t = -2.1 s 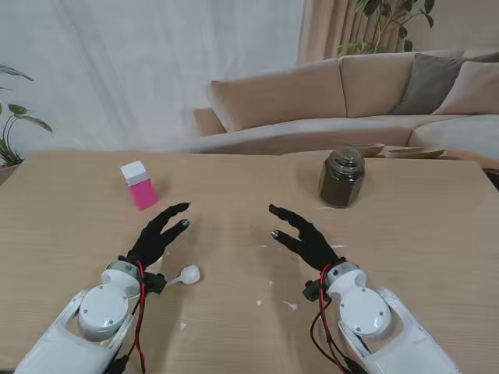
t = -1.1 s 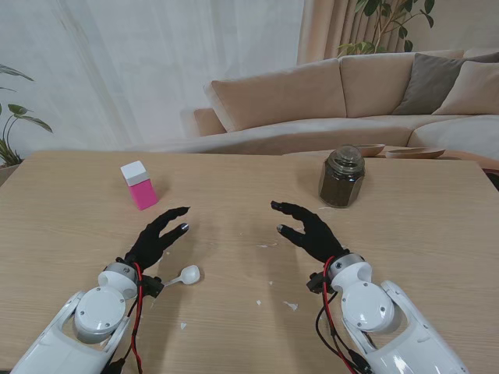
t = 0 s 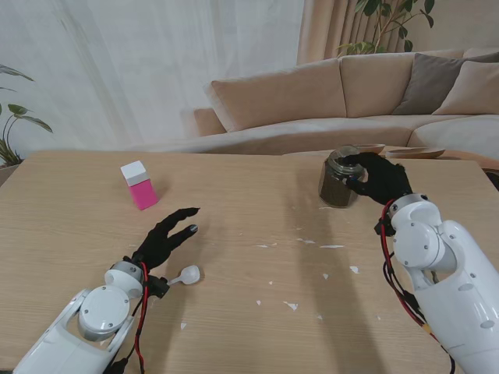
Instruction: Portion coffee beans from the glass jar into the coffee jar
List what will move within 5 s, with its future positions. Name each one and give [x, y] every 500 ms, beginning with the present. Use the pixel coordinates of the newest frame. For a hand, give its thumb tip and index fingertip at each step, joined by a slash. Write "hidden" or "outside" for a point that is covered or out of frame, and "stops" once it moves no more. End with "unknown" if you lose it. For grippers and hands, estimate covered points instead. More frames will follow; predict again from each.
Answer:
glass jar of coffee beans: [342, 180] [342, 180] [342, 180] [340, 180] [333, 182] [314, 186] [287, 193] [265, 199] [252, 204] stops
clear glass lid: [346, 158] [346, 158] [346, 158] [345, 158] [337, 160] [317, 165] [289, 172] [265, 177] [252, 182] stops
left robot hand: [196, 227]/[200, 208] [197, 224]/[200, 205] [192, 222]/[195, 204] [187, 221]/[190, 203] stops
right robot hand: [344, 181]/[337, 161] [346, 168]/[338, 148] [342, 166]/[333, 146] [341, 163]/[333, 146] [334, 163]/[326, 150] [316, 168]/[306, 157] [290, 179]/[279, 167] [270, 187]/[256, 176] [260, 190]/[247, 180] [259, 184]/[246, 168] [252, 184]/[236, 164]

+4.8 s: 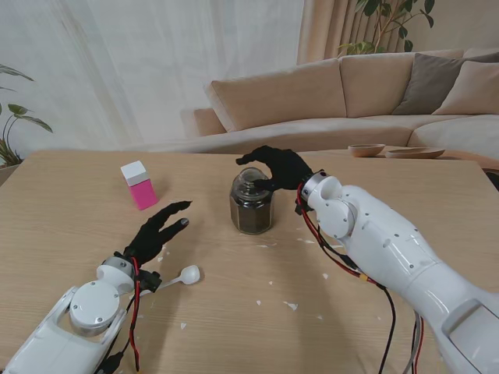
clear glass lid: [252, 182] [252, 182] [253, 182] [253, 181] [254, 178] [272, 191] [301, 218] [328, 243] [338, 261] [338, 263] [338, 267]
right robot hand: [253, 183]/[236, 161] [251, 186]/[235, 170] [250, 188]/[233, 179] [250, 188]/[234, 181] [249, 185]/[235, 177] [265, 199]/[252, 188] [293, 224]/[281, 212] [319, 249]/[309, 235] [327, 265]/[317, 252] [329, 267]/[317, 252] [325, 273]/[313, 245]

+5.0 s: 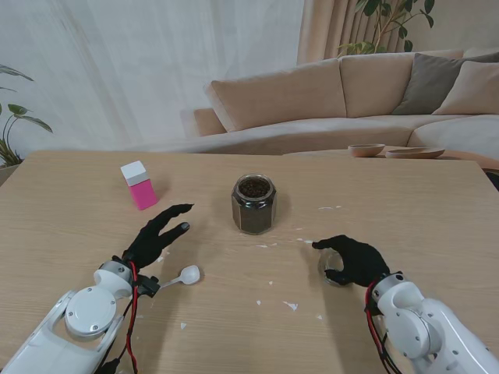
pink jar with white cap: [140, 185] [140, 185] [140, 185] [140, 185] [140, 185] [140, 185] [140, 185] [140, 185] [140, 187] [144, 189] [150, 191]
left robot hand: [189, 225]/[194, 204] [189, 227]/[194, 206] [189, 229]/[195, 208] [185, 227]/[190, 206] [180, 204]/[180, 183] [166, 174]/[163, 154] [160, 172]/[155, 151] [156, 176]/[151, 157] [151, 179]/[149, 163] [152, 182]/[153, 167] [156, 186]/[159, 171]
right robot hand: [325, 273]/[313, 245] [314, 256]/[307, 229] [278, 245]/[274, 217] [258, 234]/[250, 206] [256, 232]/[246, 204] [258, 229]/[247, 204] [261, 228]/[255, 203] [263, 227]/[258, 202] [263, 227]/[259, 201] [261, 228]/[256, 202] [257, 229]/[251, 204]

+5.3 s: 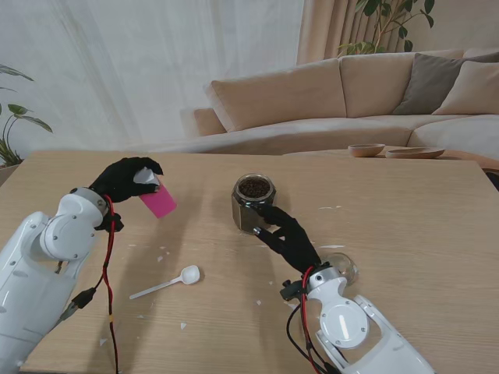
pink jar with white cap: [154, 192] [163, 214] [179, 233] [197, 238] [203, 237] [205, 236] [210, 235] [215, 236] [213, 240] stops
left robot hand: [158, 188]/[162, 173] [164, 213]/[172, 196] [178, 235]/[189, 215] [197, 240]/[207, 218] [203, 238]/[214, 212] [205, 236]/[218, 203] [198, 238]/[218, 199] [186, 241]/[216, 207] [189, 243]/[220, 221] [193, 246]/[218, 228] [200, 242]/[222, 217]
right robot hand: [255, 230]/[248, 205] [230, 233]/[230, 201] [209, 240]/[213, 199] [201, 251]/[205, 207] [200, 256]/[207, 213] [201, 256]/[213, 215] [206, 255]/[221, 216] [212, 256]/[226, 217] [209, 260]/[223, 220] [208, 261]/[221, 221] [208, 260]/[219, 222]

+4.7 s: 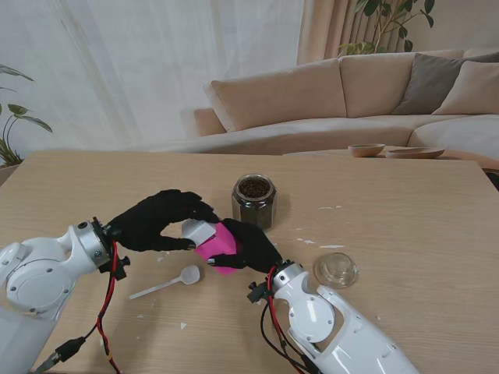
pink jar with white cap: [212, 242] [210, 242] [212, 238] [211, 238] [211, 238] [206, 237] [205, 235] [212, 231] [212, 231] [209, 234] [207, 235]
left robot hand: [195, 245]/[219, 221] [203, 239]/[224, 213] [191, 248]/[218, 203] [189, 246]/[216, 206] [187, 244]/[214, 210] [193, 243]/[211, 206] [199, 236]/[211, 200] [191, 233]/[212, 186] [179, 232]/[211, 193] [186, 235]/[211, 199] [196, 235]/[213, 201]
right robot hand: [208, 260]/[221, 221] [207, 260]/[217, 222] [211, 256]/[221, 218] [209, 256]/[220, 218] [208, 256]/[219, 217] [203, 256]/[215, 217] [201, 254]/[214, 215] [209, 248]/[222, 210] [209, 250]/[222, 211] [207, 253]/[219, 213] [204, 255]/[216, 214]

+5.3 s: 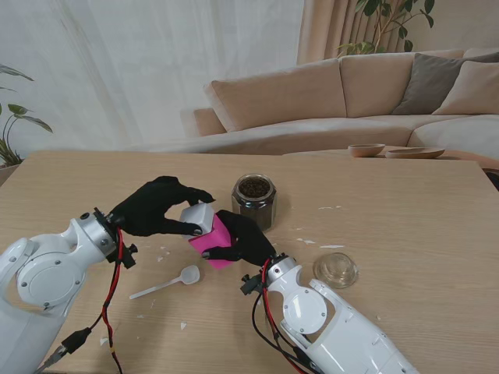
pink jar with white cap: [207, 235] [208, 232] [214, 229] [219, 237] [218, 243] [216, 246] [215, 246] stops
left robot hand: [201, 231]/[214, 199] [205, 225]/[216, 193] [201, 223]/[215, 182] [186, 235]/[215, 196] [184, 243]/[221, 213] [193, 247]/[227, 221] [202, 249]/[226, 217] [209, 250]/[226, 213] [207, 252]/[231, 209] [190, 245]/[223, 206] [175, 235]/[215, 223]
right robot hand: [203, 255]/[216, 213] [201, 254]/[215, 210] [207, 248]/[223, 206] [215, 258]/[228, 213] [217, 265]/[227, 219] [214, 267]/[223, 221] stops

